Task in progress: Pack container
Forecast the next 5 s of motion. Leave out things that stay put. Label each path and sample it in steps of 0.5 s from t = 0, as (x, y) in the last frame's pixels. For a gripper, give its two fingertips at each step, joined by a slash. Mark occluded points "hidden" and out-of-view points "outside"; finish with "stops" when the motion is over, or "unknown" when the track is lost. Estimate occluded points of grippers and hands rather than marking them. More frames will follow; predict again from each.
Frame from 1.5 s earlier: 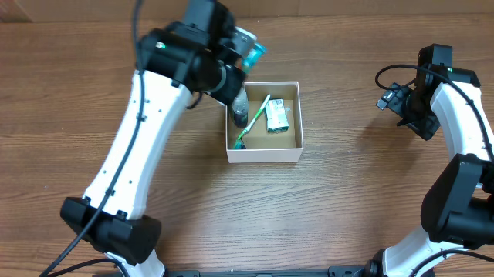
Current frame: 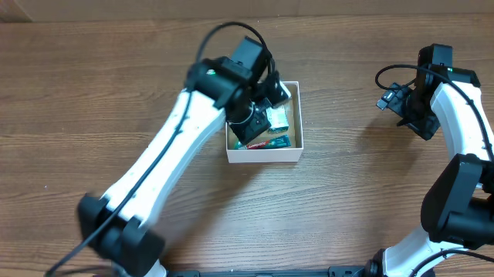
robot's left gripper: (243, 114)/(258, 134) (169, 158)/(215, 184) (192, 193)/(230, 214) (168, 151)/(211, 167) (154, 145)/(197, 161) (146, 156)/(187, 166) (140, 161)/(181, 166) stops
robot's right gripper: (384, 109)/(416, 130) (384, 109)/(416, 130) (384, 109)/(416, 130) (384, 109)/(416, 130) (384, 109)/(416, 130) (384, 109)/(416, 130) (384, 109)/(416, 130) (384, 109)/(416, 130) (385, 79)/(427, 99) (424, 106)/(468, 114) (376, 140)/(411, 142)

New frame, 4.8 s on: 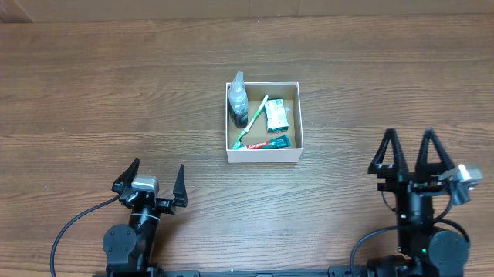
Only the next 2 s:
robot's right gripper: (389, 130)/(425, 132) (367, 147)/(400, 149) (353, 155)/(390, 155) stops

